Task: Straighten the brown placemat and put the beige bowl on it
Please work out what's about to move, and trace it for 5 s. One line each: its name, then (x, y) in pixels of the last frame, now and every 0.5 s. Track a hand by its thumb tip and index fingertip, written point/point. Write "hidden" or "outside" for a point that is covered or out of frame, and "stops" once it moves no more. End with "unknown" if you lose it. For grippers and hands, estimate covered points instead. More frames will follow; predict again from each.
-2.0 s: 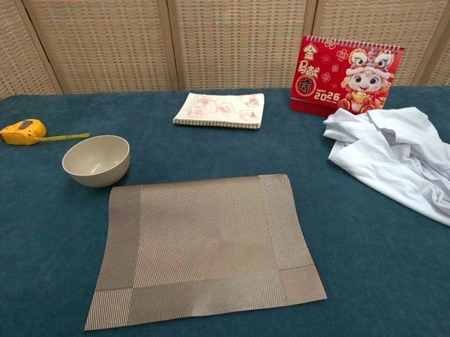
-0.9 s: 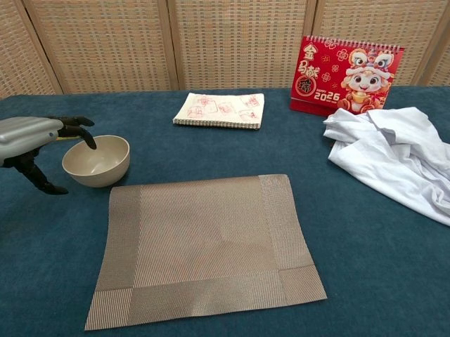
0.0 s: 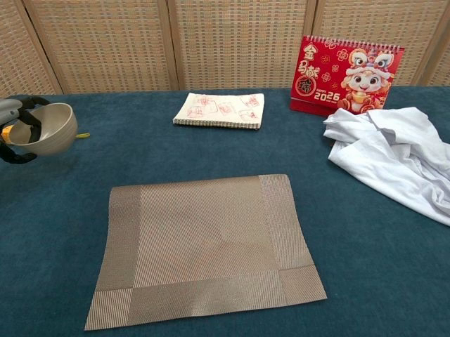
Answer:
beige bowl: (44, 129) (18, 149) stops
brown placemat: (205, 249) (205, 249) (205, 249) (205, 249) (205, 249) (205, 249) (205, 248) (206, 246) (206, 245) (207, 244) (204, 204)
left robot hand: (34, 156)/(32, 142) (10, 175)/(25, 142) (18, 159)/(44, 102) (54, 252)/(87, 211) (75, 308)/(109, 275) (79, 329)/(111, 298) (88, 328)/(116, 303) (97, 317)/(114, 305) (100, 305)/(104, 302) (106, 275)/(111, 274) (113, 96)/(117, 93)

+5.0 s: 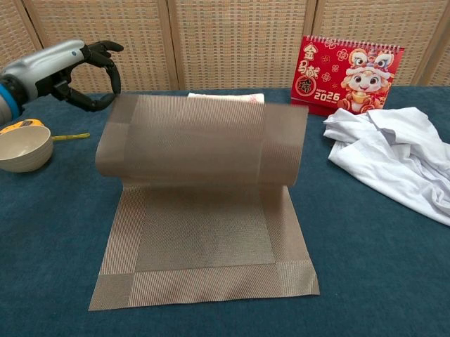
brown placemat: (204, 204) (204, 198) (205, 215) (205, 216) (205, 216) (205, 216) (205, 216) (205, 216) (205, 215) (203, 221) (216, 234)
left robot hand: (113, 96)/(117, 93) (129, 81)/(134, 79) (102, 68)/(69, 34) (68, 55)/(30, 17) outside outside outside outside outside outside outside
right robot hand: outside outside outside outside (416, 299)/(330, 248) (356, 305)/(281, 261) (337, 306)/(267, 265) (325, 300)/(259, 259) (310, 284)/(252, 247) (291, 259)/(269, 250) (310, 253)/(299, 257)

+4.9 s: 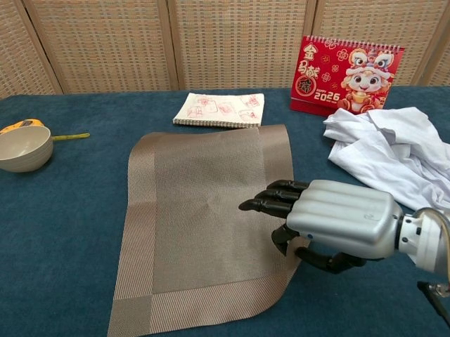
brown placemat: (207, 230) (250, 246) (292, 237) (316, 211) stops
left robot hand: outside outside outside outside outside (50, 166)/(86, 85) (128, 195)/(169, 132) (155, 209)/(189, 166) (158, 207)/(188, 172) (161, 199)/(187, 176) (167, 189)/(186, 183)
right robot hand: (297, 251)/(285, 255) (361, 259)/(354, 267) (395, 226)/(383, 222) (391, 160)/(380, 157) (449, 116)/(367, 86) outside outside outside outside outside outside

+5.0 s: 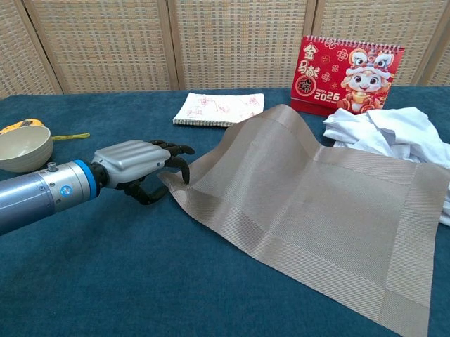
brown placemat: (316, 211) (316, 211) (300, 213) (274, 217) (242, 231) (221, 245) (223, 247) (221, 248) (213, 250) stops
left robot hand: (167, 189)/(186, 183) (165, 186)/(181, 183) (158, 174)/(166, 182) (132, 171)/(137, 186) (95, 201)/(99, 219) (82, 240)/(88, 258) (94, 251)/(100, 269) (83, 270)/(99, 268) (39, 232)/(97, 143) (2, 109)/(0, 46) (0, 176)/(8, 147)

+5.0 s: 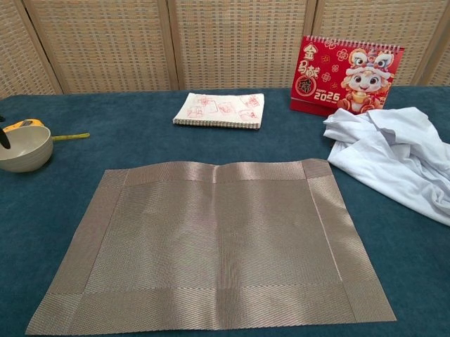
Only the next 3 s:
beige bowl: (21, 149) (22, 148) (29, 129) (97, 137) (168, 182) (196, 206) (199, 208)
left robot hand: (0, 176)/(8, 147) (21, 172)/(17, 157) (30, 154)/(23, 141) (88, 169)/(83, 155) (148, 215)/(146, 201) (171, 242)/(190, 224) (143, 215)/(195, 159)

